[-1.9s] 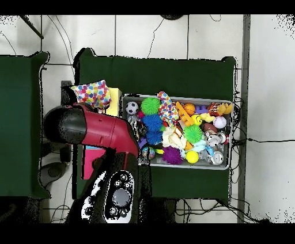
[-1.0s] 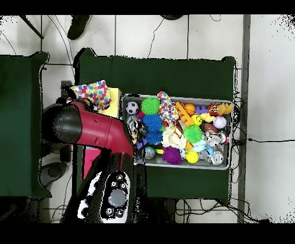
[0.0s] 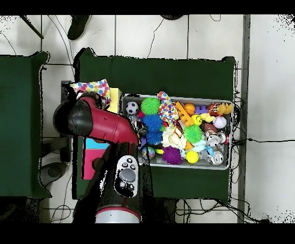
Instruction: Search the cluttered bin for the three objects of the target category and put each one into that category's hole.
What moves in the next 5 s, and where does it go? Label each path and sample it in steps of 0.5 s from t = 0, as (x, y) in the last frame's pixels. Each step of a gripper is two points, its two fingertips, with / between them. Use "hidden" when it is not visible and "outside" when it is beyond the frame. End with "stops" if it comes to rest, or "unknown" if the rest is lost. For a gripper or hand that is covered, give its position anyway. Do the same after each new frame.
gripper: (96, 93)/(96, 93) (98, 96)/(98, 96) (100, 97)/(100, 97) (101, 101)/(101, 101) (103, 107)/(103, 107) (104, 108)/(104, 108) (104, 107)/(104, 107) (103, 108)/(103, 108) (101, 106)/(101, 106) (96, 103)/(96, 103) (92, 98)/(92, 98)

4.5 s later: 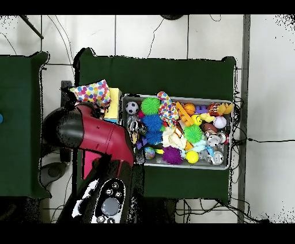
polka-dot cloth: (93, 95) (93, 95) (93, 95) (93, 95) (93, 95) (93, 96) (92, 98) (92, 101) (94, 102) (97, 102) (100, 102)
gripper: (97, 104)/(97, 104) (92, 100)/(92, 100) (92, 96)/(92, 96) (95, 88)/(95, 88) (97, 87)/(97, 87) (96, 92)/(96, 92) (94, 96)/(94, 96) (94, 100)/(94, 100) (98, 101)/(98, 101) (102, 99)/(102, 99) (109, 102)/(109, 102)

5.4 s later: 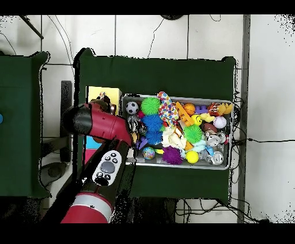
gripper: (110, 103)/(110, 103) (112, 101)/(112, 101) (111, 101)/(111, 101) (111, 103)/(111, 103) (106, 108)/(106, 108) (106, 108)/(106, 108) (106, 107)/(106, 107) (105, 101)/(105, 101) (103, 84)/(103, 84) (98, 81)/(98, 81) (96, 80)/(96, 80)

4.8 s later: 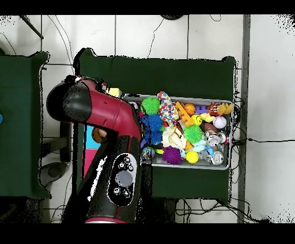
gripper: (96, 80)/(96, 80) (96, 82)/(96, 82) (98, 89)/(98, 89) (104, 92)/(104, 92) (107, 94)/(107, 94) (108, 96)/(108, 96) (108, 106)/(108, 106) (107, 106)/(107, 106) (108, 106)/(108, 106) (109, 101)/(109, 101) (109, 99)/(109, 99)

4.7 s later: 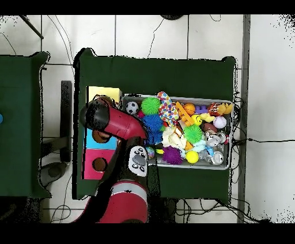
gripper: (109, 100)/(109, 100) (107, 100)/(107, 100) (102, 106)/(102, 106) (99, 103)/(99, 103) (100, 100)/(100, 100) (108, 97)/(108, 97) (134, 88)/(134, 88) (158, 89)/(158, 89) (159, 91)/(169, 95) (159, 87)/(169, 90) (162, 87)/(172, 90)

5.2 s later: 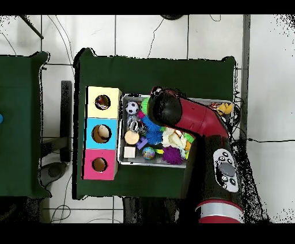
gripper: (163, 91)/(172, 93) (162, 94)/(171, 97) (163, 97)/(172, 99) (164, 102)/(173, 104) (161, 111)/(170, 113) (158, 120)/(166, 121) (159, 117)/(168, 118) (164, 111)/(173, 113) (168, 105)/(177, 107) (167, 106)/(176, 107) (168, 111)/(176, 113)

